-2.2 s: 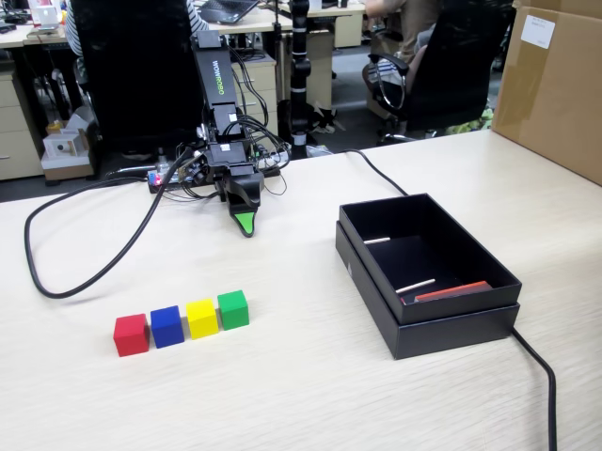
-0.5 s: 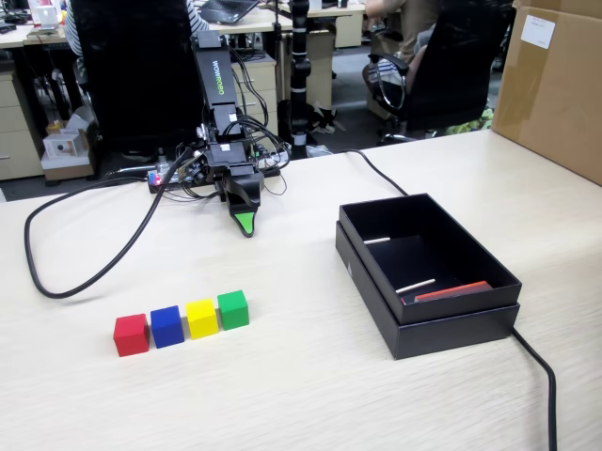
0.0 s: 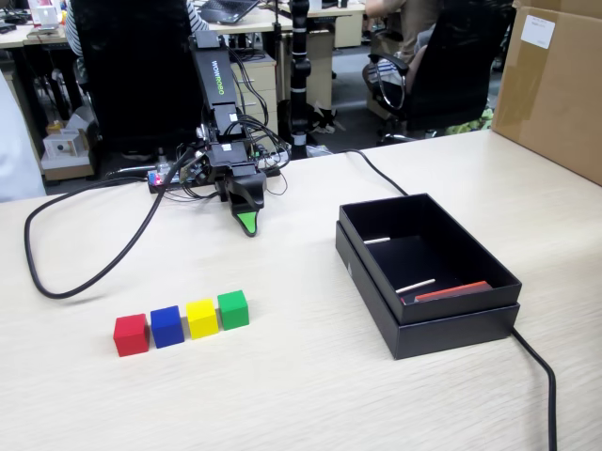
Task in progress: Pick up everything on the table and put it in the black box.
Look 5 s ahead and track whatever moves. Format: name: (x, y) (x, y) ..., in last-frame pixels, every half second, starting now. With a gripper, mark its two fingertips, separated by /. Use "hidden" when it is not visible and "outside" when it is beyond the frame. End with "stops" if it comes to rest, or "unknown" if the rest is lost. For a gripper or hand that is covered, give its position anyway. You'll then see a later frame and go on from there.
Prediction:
red cube: (132, 335) (132, 335) (132, 335) (132, 335) (132, 335) (129, 310) (187, 246) (339, 179) (359, 215) (379, 250) (383, 257)
black robot gripper: (252, 234)/(256, 210) (229, 216)/(237, 217) (170, 227)/(158, 243) (140, 278)/(125, 300) (127, 315)/(112, 342) (132, 304)/(121, 330) (185, 248)/(184, 264) (326, 189)/(348, 192) (342, 207)/(370, 206) (358, 225)/(392, 220) (301, 204)/(312, 196)

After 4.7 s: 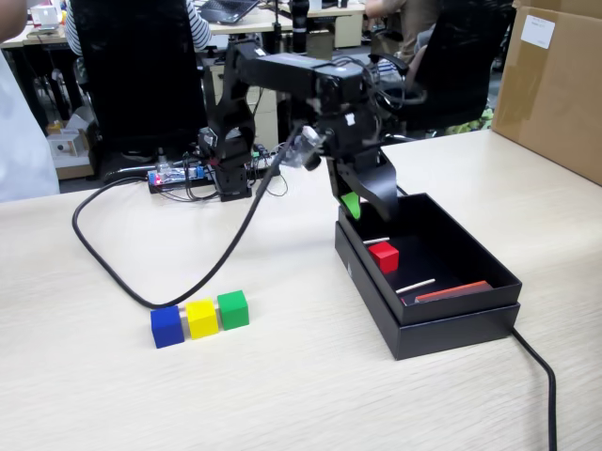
blue cube: (167, 327) (167, 327) (167, 327) (167, 327) (166, 319) (163, 272) (309, 182) (287, 281) stops
black robot gripper: (357, 218)/(390, 219) (263, 195)/(261, 181) (165, 269)/(153, 274) (158, 303)/(145, 326) (163, 310)/(155, 331) (165, 272)/(158, 292) (297, 191)/(317, 195) (354, 195)/(375, 197) (284, 210)/(308, 216) (266, 250)/(296, 267) (274, 267)/(306, 288)

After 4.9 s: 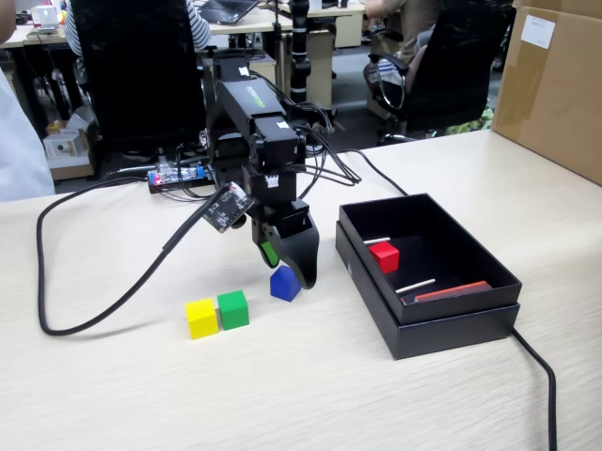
blue cube: (286, 283) (282, 281) (324, 216) (370, 208) (378, 234) (367, 243) stops
yellow cube: (202, 319) (202, 319) (202, 319) (202, 319) (202, 319) (202, 319) (202, 319) (202, 319) (198, 317) (230, 258) (323, 203)
black robot gripper: (274, 266)/(309, 288) (274, 273)/(298, 289) (317, 214)/(339, 223) (362, 204)/(385, 210) (370, 222)/(404, 222) (280, 201)/(300, 197) (213, 254)/(216, 268) (202, 291)/(200, 316) (198, 311)/(194, 335) (223, 259)/(230, 273) (311, 208)/(330, 213)

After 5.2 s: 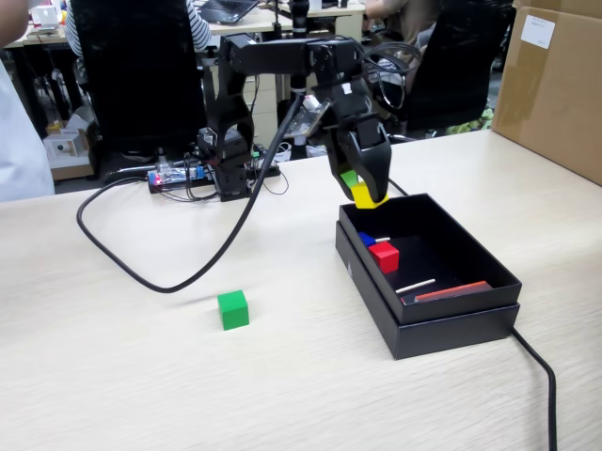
yellow cube: (370, 193) (377, 232) stops
green cube: (233, 310) (233, 310) (233, 310) (233, 310) (258, 272) (283, 235) (314, 212) (356, 210) (375, 211) stops
black robot gripper: (357, 198)/(378, 201) (363, 228)/(392, 231) (307, 204)/(334, 195) (224, 266)/(227, 282) (248, 248)/(257, 261) (272, 230)/(287, 241) (304, 219)/(322, 227) (345, 217)/(365, 224) (360, 210)/(392, 211) (325, 184)/(355, 174) (244, 181)/(246, 171)

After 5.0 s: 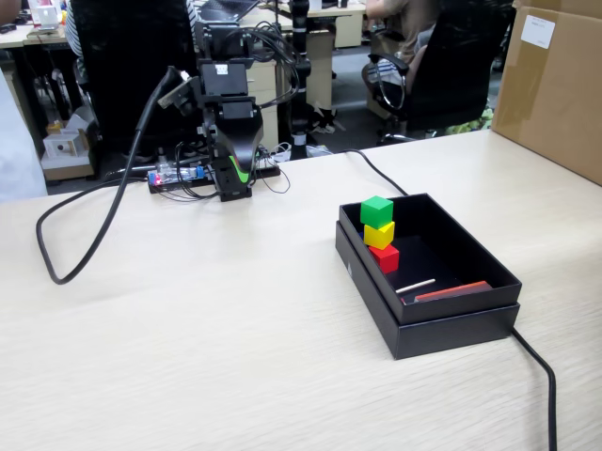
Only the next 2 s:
black robot gripper: (244, 181)/(246, 171) (246, 209)/(252, 190) (246, 236)/(253, 210) stops

